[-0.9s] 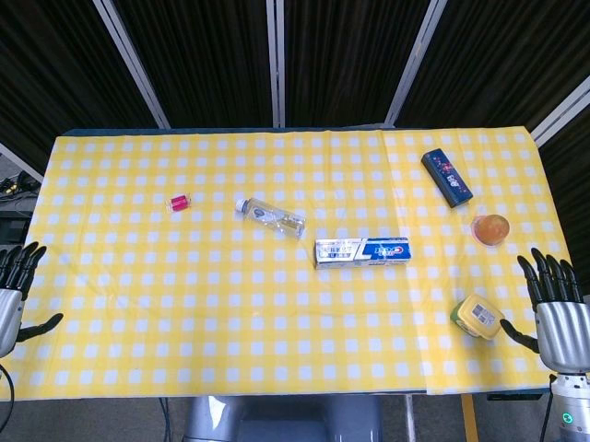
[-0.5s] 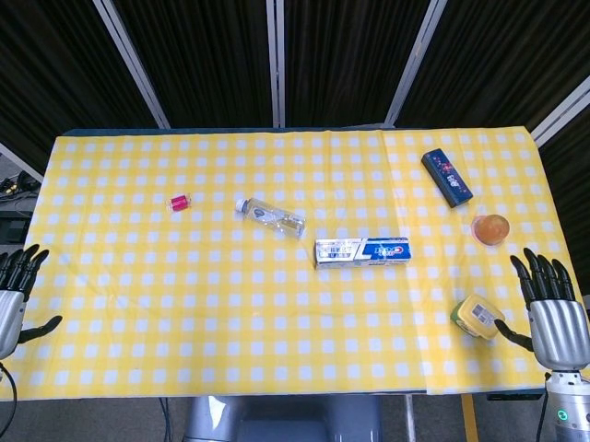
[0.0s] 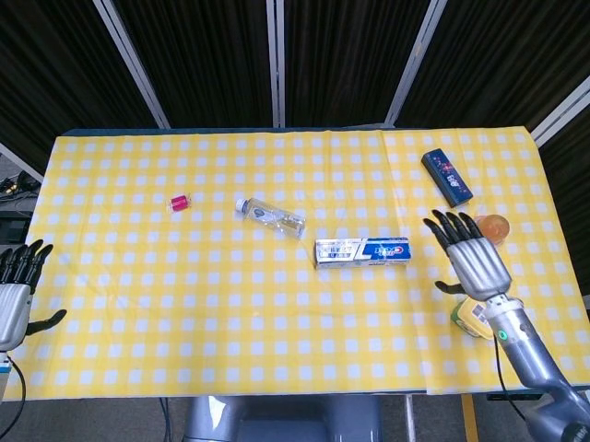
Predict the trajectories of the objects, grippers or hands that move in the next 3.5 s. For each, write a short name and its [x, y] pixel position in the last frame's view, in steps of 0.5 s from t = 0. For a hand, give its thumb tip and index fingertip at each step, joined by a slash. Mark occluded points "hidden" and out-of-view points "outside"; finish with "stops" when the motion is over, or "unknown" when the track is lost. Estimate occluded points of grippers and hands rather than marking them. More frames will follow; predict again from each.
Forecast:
blue and white toothpaste box: [362, 252] [362, 252] [361, 251] [359, 248] [367, 230] [382, 202] [393, 186] [409, 193]
toothpaste tube: hidden hidden hidden hidden hidden [339, 230] [347, 233] [354, 228]
right robot hand: [436, 284]/[424, 219] [374, 267]/[356, 213] [368, 262]/[357, 225] [365, 259]/[355, 229] [372, 248]/[351, 222] [388, 223]/[348, 220] [398, 208]/[352, 208] [409, 211]/[379, 194]

